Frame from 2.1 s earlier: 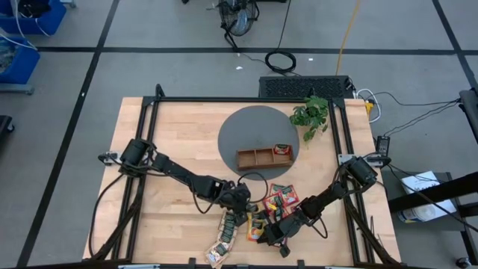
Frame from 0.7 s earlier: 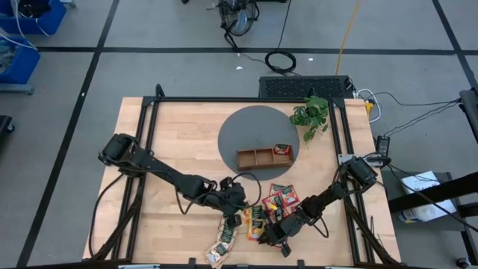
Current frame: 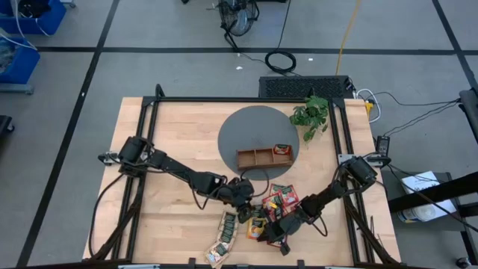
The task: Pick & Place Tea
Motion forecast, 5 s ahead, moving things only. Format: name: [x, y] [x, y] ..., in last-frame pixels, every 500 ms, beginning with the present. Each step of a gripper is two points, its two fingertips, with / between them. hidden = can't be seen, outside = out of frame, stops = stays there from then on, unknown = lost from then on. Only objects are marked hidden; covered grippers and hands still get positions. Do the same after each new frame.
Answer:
yellow tea bag: [255, 213] [255, 213] [255, 213] [255, 212] [251, 210] [245, 210] [244, 210] [245, 209] [247, 201] [252, 182] [258, 162]
yellow tea bag: [251, 212] hidden hidden hidden hidden [244, 205] stops
robot's left gripper: [252, 200]/[255, 209] [253, 202]/[256, 210] [258, 206]/[258, 208] [258, 206]/[258, 206] [254, 200]/[254, 200] [247, 204]/[247, 204] [246, 209]/[246, 209] [247, 207]/[247, 207] [248, 206]/[248, 206] [241, 214]/[241, 221] [240, 207]/[240, 214]
robot's right gripper: [260, 238]/[259, 238] [259, 238]/[259, 238] [259, 238]/[259, 238] [259, 239]/[259, 239] [259, 244]/[256, 238] [260, 234]/[257, 225] [256, 214]/[255, 203] [252, 210]/[251, 201] [252, 207]/[252, 207] [257, 202]/[257, 202] [265, 161]/[265, 161]

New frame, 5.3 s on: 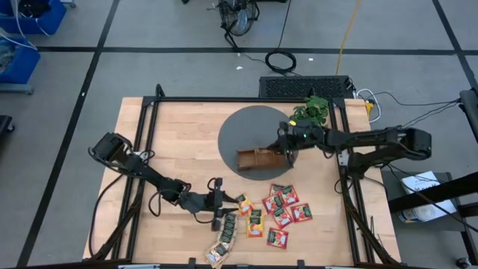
robot's left gripper: [240, 204]/[240, 210] [240, 206]/[239, 212] [240, 206]/[240, 212] [242, 203]/[241, 209] [242, 203]/[242, 209] [236, 218]/[236, 224] [229, 258]/[228, 265] [220, 268]/outside outside [221, 260]/[222, 267] [219, 251]/[219, 257]
robot's right gripper: [266, 147]/[266, 147] [265, 147]/[265, 147] [266, 148]/[266, 148] [266, 148]/[266, 148] [267, 145]/[267, 144] [268, 153]/[267, 147] [275, 198]/[272, 192] [279, 208]/[276, 203] stops

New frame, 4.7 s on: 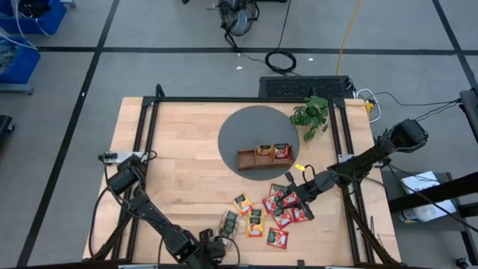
beige tea bag: [229, 223] [230, 221] [233, 214] [234, 212] [235, 211] [235, 210] [235, 209] [235, 208] [236, 205] [241, 188] [247, 171]
beige tea bag: [230, 219] [231, 217] [232, 210] [232, 209] [232, 208] [232, 207] [229, 205] stops
beige tea bag: [226, 233] [227, 230] [232, 223] [232, 221] [234, 219] [235, 218] [235, 218] [235, 218] [236, 219] [238, 217] [239, 214]
robot's left gripper: [220, 256]/[221, 262] [220, 247]/[220, 253] [224, 240]/[224, 246] [225, 239]/[226, 245] [226, 238]/[226, 244] [229, 237]/[229, 243] [229, 238]/[229, 244] [229, 238]/[229, 244] stops
robot's right gripper: [279, 208]/[276, 203] [279, 209]/[276, 203] [272, 211]/[270, 205] [246, 211]/[244, 206] [242, 207]/[242, 203] [242, 208]/[242, 202] [238, 210]/[237, 205] [237, 209]/[236, 209] [237, 207]/[237, 207] [243, 193]/[243, 193] [248, 170]/[248, 170]

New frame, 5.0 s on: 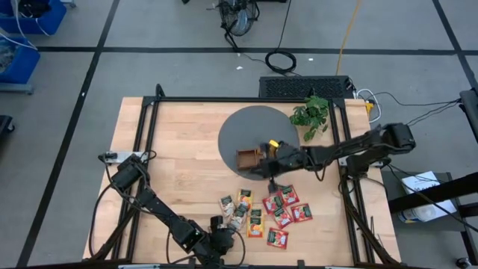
beige tea bag: [247, 171] [248, 156] stops
robot's left gripper: [232, 240]/[232, 246] [233, 238]/[233, 244] [233, 237]/[234, 244] [233, 238]/[234, 244] [236, 238]/[236, 245] [252, 225]/[253, 231] [265, 210]/[266, 216] [266, 204]/[267, 210] [263, 191]/[268, 202] [263, 196]/[267, 206] [265, 198]/[269, 208]
robot's right gripper: [248, 170]/[248, 170] [252, 152]/[252, 152] [250, 152]/[250, 152] [250, 151]/[250, 148] [260, 162]/[259, 156] [283, 206]/[283, 205] [289, 207]/[289, 207] [282, 205]/[282, 205] [280, 206]/[280, 205] [279, 200]/[279, 200] [278, 197]/[278, 197]

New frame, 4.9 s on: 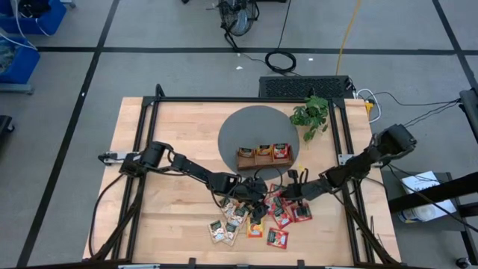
robot's left gripper: [265, 198]/[269, 208] [264, 199]/[269, 209] [264, 201]/[268, 211] [264, 204]/[268, 214] [265, 202]/[268, 211] [267, 207]/[267, 207] [269, 206]/[269, 207] [269, 205]/[269, 205] [269, 202]/[269, 203] [268, 199]/[268, 200] [268, 199]/[268, 199]
robot's right gripper: [278, 197]/[278, 197] [273, 198]/[273, 198] [272, 202]/[272, 202] [272, 211]/[272, 211] [268, 209]/[268, 209] [268, 210]/[268, 210] [282, 210]/[281, 207] [279, 203]/[278, 191] [277, 204]/[275, 193] [277, 202]/[275, 192] [275, 195]/[274, 194]

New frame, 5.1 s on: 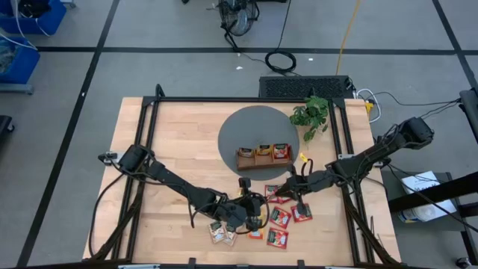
red tea bag: [271, 196] [271, 193] [274, 181] [274, 159] [267, 151] [269, 151] [271, 152] [277, 153] [281, 153] stops
robot's left gripper: [269, 198]/[269, 199] [261, 199]/[262, 207] [248, 217]/[248, 224] [246, 219]/[246, 221] [245, 219]/[245, 223] [245, 219]/[245, 223] [245, 219]/[245, 223] [245, 219]/[245, 223] [245, 233]/[245, 237] [250, 245]/[249, 249] [250, 245]/[249, 250]
robot's right gripper: [274, 194]/[274, 194] [276, 188]/[276, 188] [282, 180]/[282, 180] [287, 150]/[287, 150] [289, 146]/[289, 146] [287, 146]/[287, 146] [285, 149]/[285, 149] [286, 147]/[286, 140] [274, 186]/[273, 179] [272, 216]/[271, 209] [268, 226]/[267, 219]

